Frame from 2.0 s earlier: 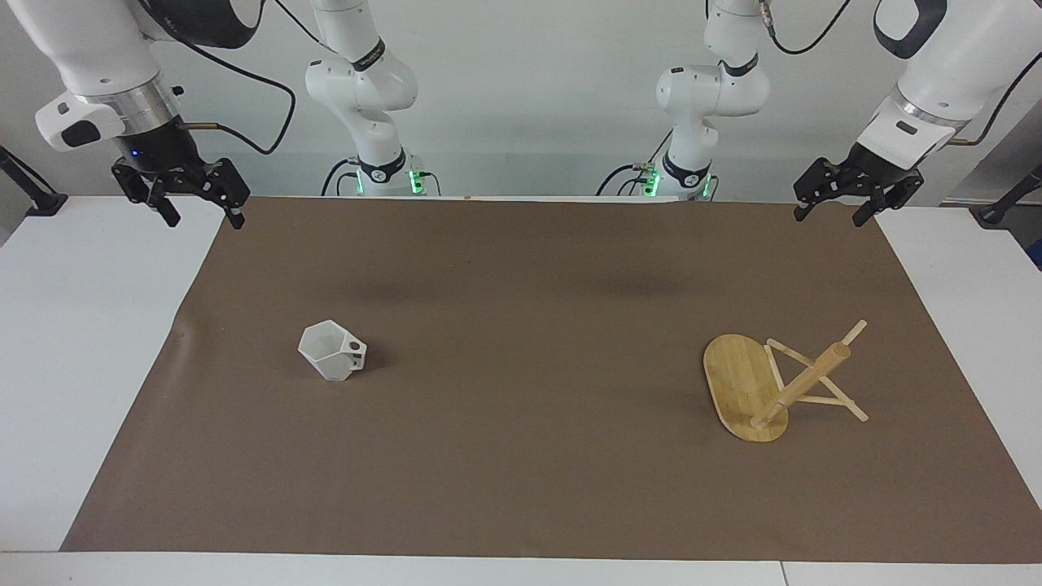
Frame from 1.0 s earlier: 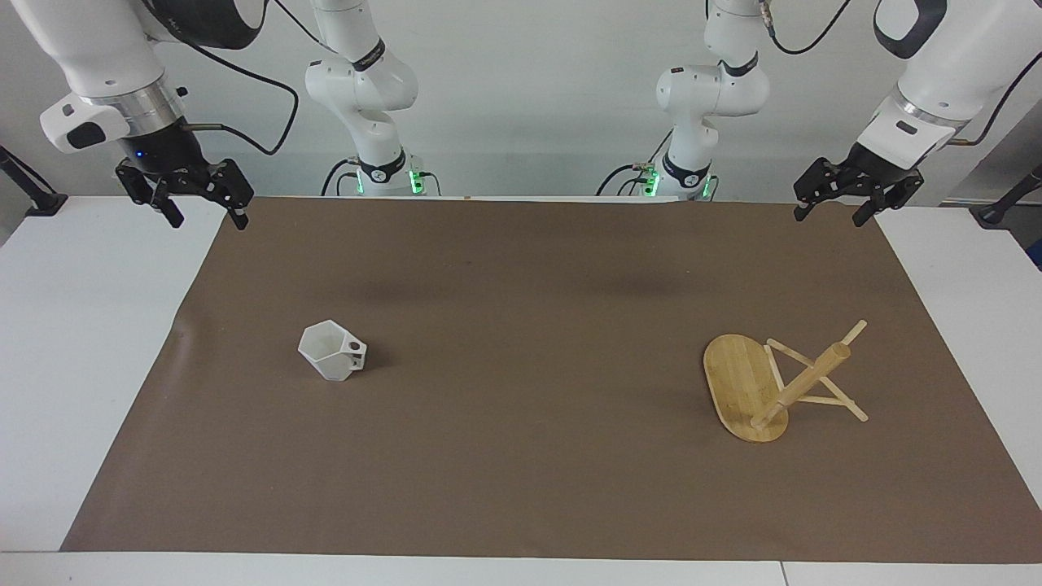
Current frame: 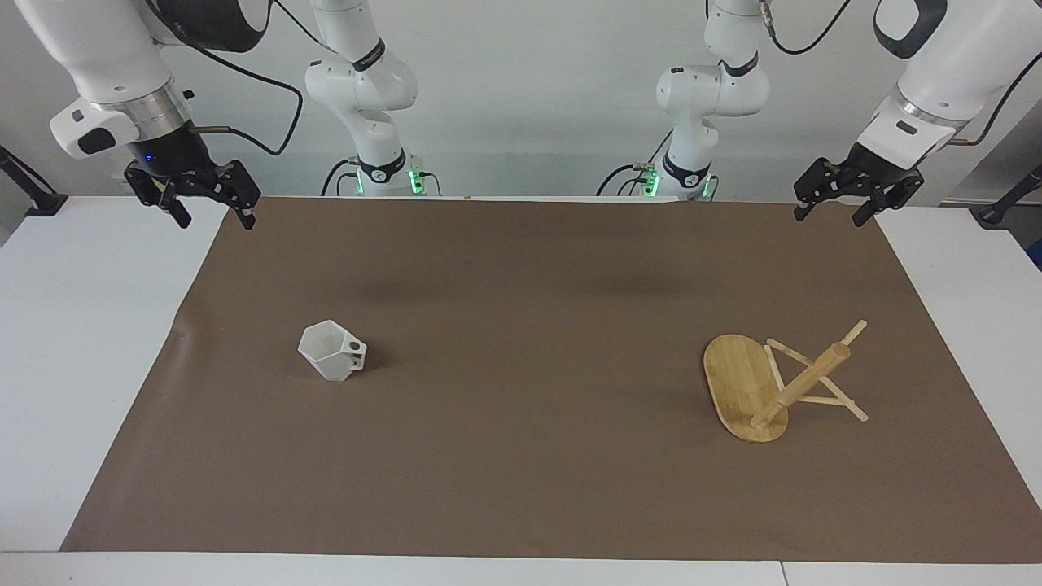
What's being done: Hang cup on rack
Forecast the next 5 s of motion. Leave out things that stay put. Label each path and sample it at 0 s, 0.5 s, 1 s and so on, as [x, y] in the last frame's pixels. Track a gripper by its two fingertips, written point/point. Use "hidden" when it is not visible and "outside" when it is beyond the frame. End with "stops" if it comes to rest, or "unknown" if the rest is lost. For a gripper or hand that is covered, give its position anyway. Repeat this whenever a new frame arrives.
white hexagonal cup: [332, 350] [332, 350] [332, 350] [332, 350] [332, 350] [332, 350] [332, 350] [335, 352] [344, 349] [380, 318] [444, 274]
robot's right gripper: [189, 224]/[248, 225] [198, 224]/[257, 224] [211, 255]/[268, 255] [248, 317]/[300, 316] [264, 346]/[314, 344] [275, 345]/[322, 346] [286, 346]/[319, 350] [310, 350]/[316, 351] [314, 349]/[316, 349] [336, 318]/[338, 318] [403, 279]/[404, 278]

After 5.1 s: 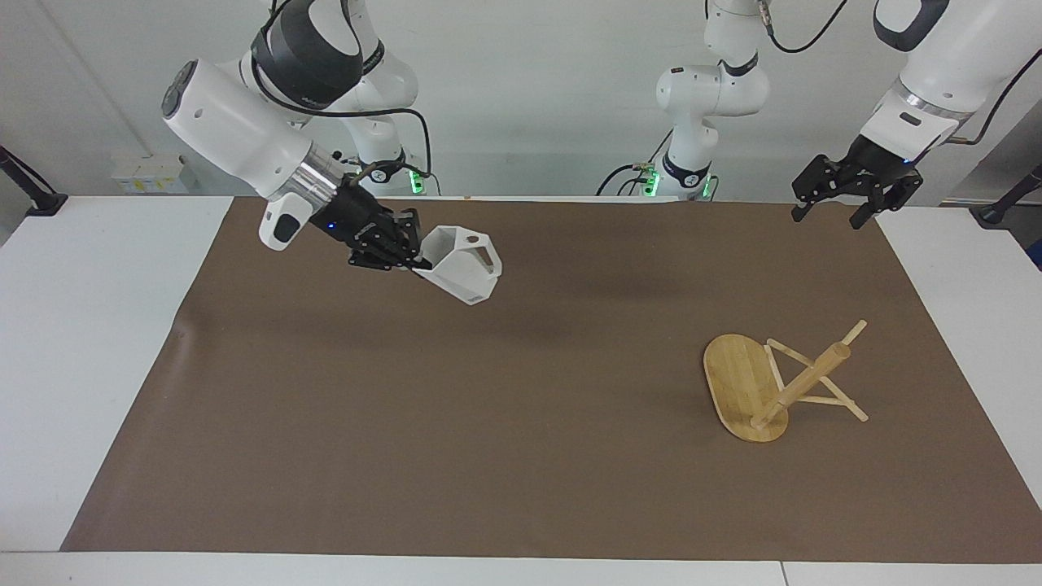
white hexagonal cup: [459, 264] [550, 221] [602, 216] [638, 205] [640, 203] [646, 199] [644, 199] [641, 200] [640, 201] [639, 204] [658, 227]
robot's left gripper: [800, 217]/[854, 223] [785, 220]/[842, 229] [750, 220]/[809, 237] [738, 218]/[786, 254] [714, 204]/[741, 246] [680, 192]/[701, 235] [654, 190]/[676, 233] [650, 199]/[669, 233] [650, 201]/[667, 233] [648, 203]/[667, 234] [665, 214]/[690, 244]
robot's right gripper: [427, 272]/[428, 271] [517, 238]/[518, 237] [573, 232]/[575, 231] [606, 221]/[607, 220] [608, 219]/[609, 218] [613, 215]/[614, 214] [612, 216]/[614, 215] [611, 217]/[613, 216] [611, 218]/[612, 216] [595, 229]/[622, 205] [587, 233]/[623, 201]

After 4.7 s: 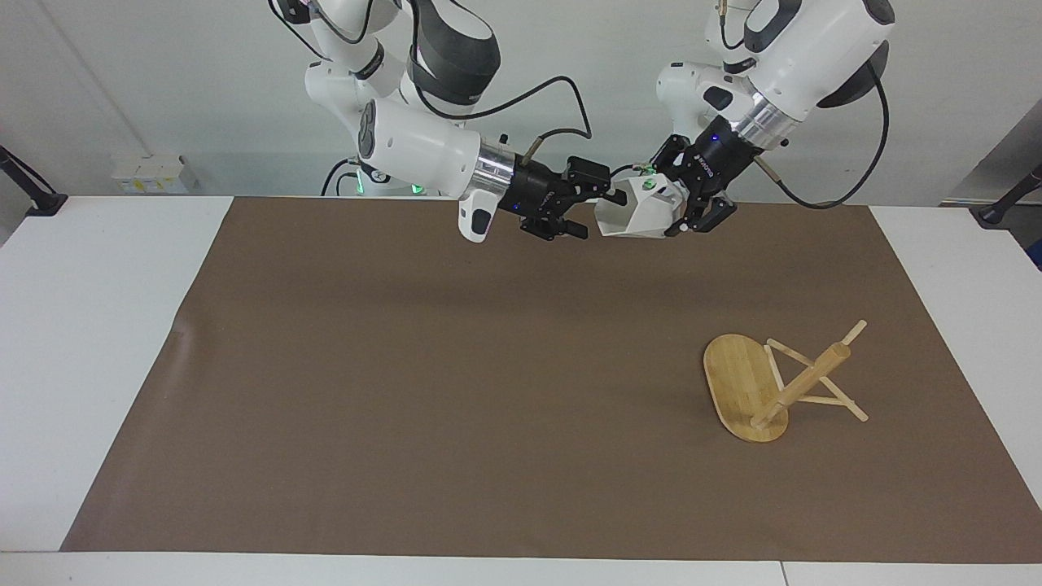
white hexagonal cup: [640, 205] [670, 242] [698, 288] [727, 323] [753, 352] [765, 356] [780, 358] [782, 359] [779, 373] stops
robot's left gripper: [650, 204]/[670, 235] [672, 223]/[703, 250] [686, 264]/[722, 284] [699, 313]/[736, 322] [720, 331]/[755, 335] [728, 337]/[759, 334] [742, 338]/[773, 336] [748, 338]/[781, 341] [747, 336]/[786, 340] [768, 307]/[816, 312] [804, 256]/[861, 259]
robot's right gripper: [588, 232]/[623, 201] [583, 237]/[620, 205] [509, 291]/[556, 266] [393, 333]/[447, 319] [296, 332]/[351, 325] [269, 314]/[326, 311] [248, 279]/[305, 278] [240, 239]/[298, 238] [239, 219]/[297, 219] [232, 214]/[289, 214] [212, 216]/[269, 218]

